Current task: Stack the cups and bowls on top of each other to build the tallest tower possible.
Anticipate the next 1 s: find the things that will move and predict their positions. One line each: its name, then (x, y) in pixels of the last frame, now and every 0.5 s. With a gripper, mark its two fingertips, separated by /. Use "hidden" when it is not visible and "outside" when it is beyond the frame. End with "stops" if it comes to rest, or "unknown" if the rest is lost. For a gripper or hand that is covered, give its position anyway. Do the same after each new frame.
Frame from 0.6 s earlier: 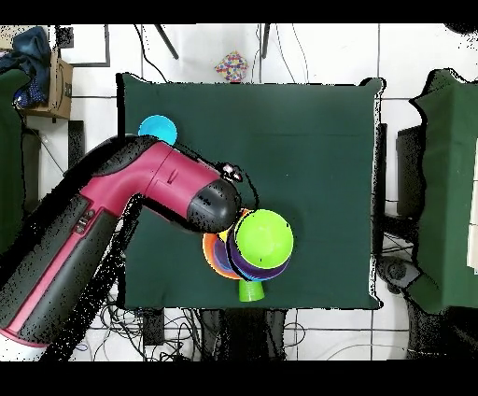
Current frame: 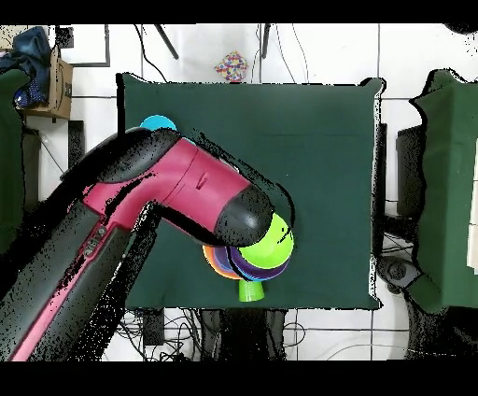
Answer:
gripper: (205, 183)/(220, 171) (200, 182)/(215, 169) (188, 178)/(203, 165)

